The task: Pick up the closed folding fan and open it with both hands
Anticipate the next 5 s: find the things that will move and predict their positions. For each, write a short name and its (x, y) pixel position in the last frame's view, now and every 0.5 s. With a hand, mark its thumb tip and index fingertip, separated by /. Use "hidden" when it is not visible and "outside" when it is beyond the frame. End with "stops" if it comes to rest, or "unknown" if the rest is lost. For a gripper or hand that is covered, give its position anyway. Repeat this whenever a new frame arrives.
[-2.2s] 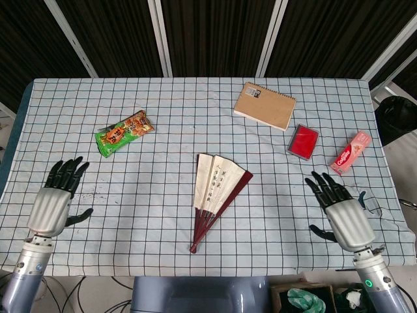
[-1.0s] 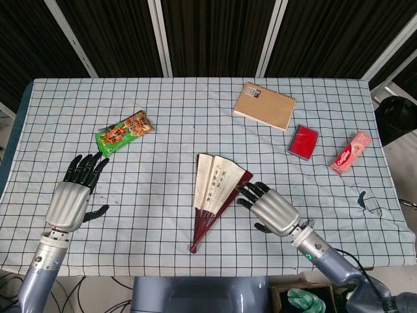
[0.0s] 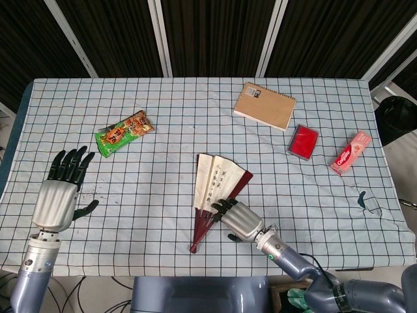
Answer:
paper folding fan with dark red ribs: (216, 192) (216, 192) (216, 192) (218, 194) (219, 197) (218, 196) (215, 187) (206, 173) (192, 161) (183, 149) (180, 150)
left robot hand: (98, 201)/(94, 153) (92, 200)/(87, 151) (91, 199)/(85, 151) (91, 199)/(84, 151) (91, 199)/(85, 151) (93, 199)/(87, 151) (96, 195)/(91, 147) (99, 188)/(93, 139) (92, 183)/(83, 134) (100, 178)/(91, 135) (124, 177)/(121, 145)
right robot hand: (229, 235)/(213, 218) (223, 233)/(208, 217) (220, 234)/(207, 218) (218, 230)/(208, 216) (212, 223)/(208, 211) (210, 220)/(207, 210) (202, 202)/(199, 191) (193, 172)/(189, 161) (184, 140)/(181, 133) (175, 126)/(172, 120) (170, 125)/(168, 119)

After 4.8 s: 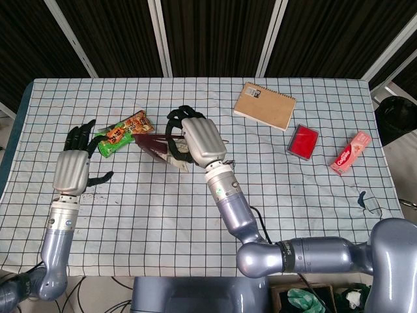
paper folding fan with dark red ribs: (180, 148) (179, 153) (180, 156) (179, 159) (176, 161) (174, 164) (177, 161) (183, 147) (200, 133) (214, 133) (221, 135)
left robot hand: (113, 172)/(108, 138) (140, 184)/(140, 156) (153, 190)/(154, 164) (167, 194)/(158, 168) (177, 199)/(164, 174) (180, 190)/(171, 181) (155, 175)/(155, 165) (133, 160)/(133, 153) (122, 143)/(123, 138) (124, 133)/(124, 127) (129, 133)/(129, 127)
right robot hand: (171, 123)/(168, 117) (168, 127)/(167, 122) (167, 130)/(164, 125) (165, 133)/(162, 127) (162, 136)/(159, 130) (160, 140)/(157, 134) (178, 132)/(174, 126) (203, 118)/(201, 112) (234, 108)/(234, 100) (257, 110)/(259, 102) (265, 116)/(266, 107)

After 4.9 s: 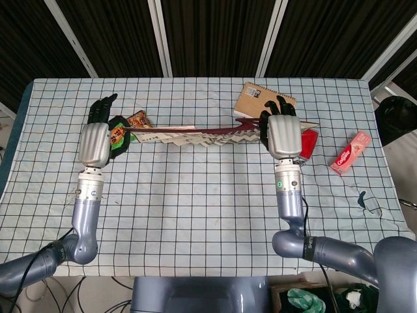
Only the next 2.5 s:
paper folding fan with dark red ribs: (221, 134) (223, 142) (199, 167) (195, 173) (184, 183) (184, 183)
left robot hand: (128, 132)/(128, 126) (132, 139)/(134, 134) (134, 155)/(137, 149) (124, 177)/(128, 170) (85, 213)/(87, 183) (57, 226)/(49, 178)
right robot hand: (264, 113)/(266, 105) (267, 126)/(269, 114) (263, 168)/(259, 132) (272, 196)/(269, 155) (277, 207)/(275, 166) (301, 223)/(298, 181)

